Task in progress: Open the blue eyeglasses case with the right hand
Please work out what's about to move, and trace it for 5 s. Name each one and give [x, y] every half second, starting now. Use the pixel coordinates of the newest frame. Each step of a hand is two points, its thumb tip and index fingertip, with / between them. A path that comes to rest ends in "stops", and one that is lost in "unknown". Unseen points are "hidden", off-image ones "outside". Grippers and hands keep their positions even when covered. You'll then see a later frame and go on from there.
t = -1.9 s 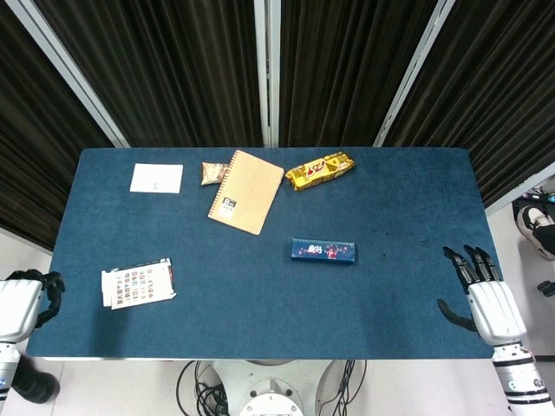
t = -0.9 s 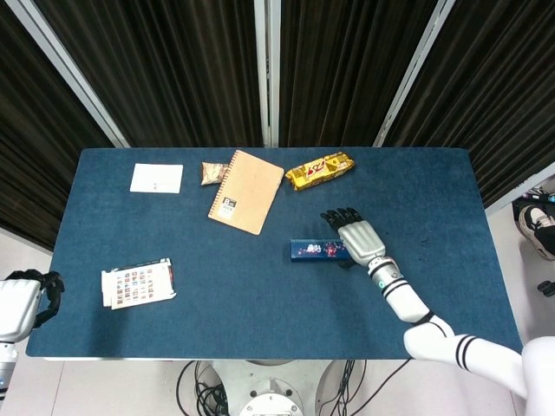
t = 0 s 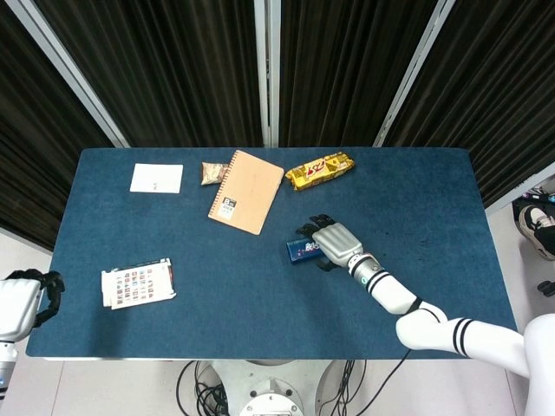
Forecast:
blue eyeglasses case: [318, 247] [318, 246] [318, 245] [316, 242] [314, 239] [310, 231] [309, 233] [319, 261] [325, 274] [325, 281] [324, 285]
wire-frame eyeglasses: hidden hidden hidden hidden hidden [315, 240] [315, 242] [325, 255] [330, 261] [322, 268] [316, 273]
right robot hand: [318, 264]/[297, 231] [313, 260]/[297, 237] [311, 257]/[297, 237] [306, 255]/[292, 235] [300, 244]/[288, 227] [285, 232]/[266, 202] [302, 263]/[280, 236] [343, 277]/[322, 248] [352, 266]/[334, 235] [321, 266]/[300, 239] [312, 270]/[293, 249]

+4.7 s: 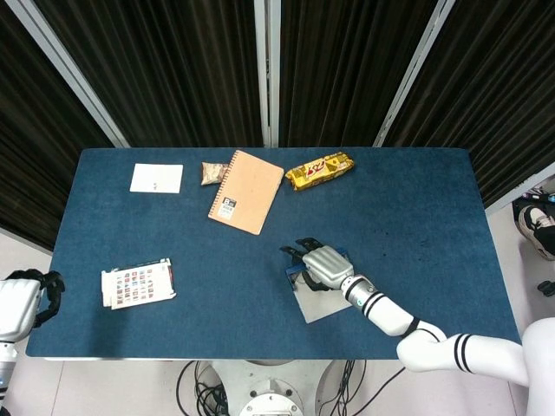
blue eyeglasses case: [324, 285] [324, 285] [324, 285] [324, 278] [313, 250] [305, 242] stops
wire-frame eyeglasses: [316, 273] [316, 273] [316, 273] [315, 267] [307, 243] [307, 255] [310, 260] [310, 260] [310, 260] [310, 259] [298, 278]
right robot hand: [304, 272]/[281, 249] [317, 268]/[302, 249] [317, 264]/[309, 256] [317, 259]/[309, 250] [310, 235]/[302, 224] [301, 225]/[294, 215] [302, 237]/[291, 203] [315, 257]/[306, 240] [314, 258]/[310, 252] [312, 257]/[310, 252] [300, 273]/[296, 270]

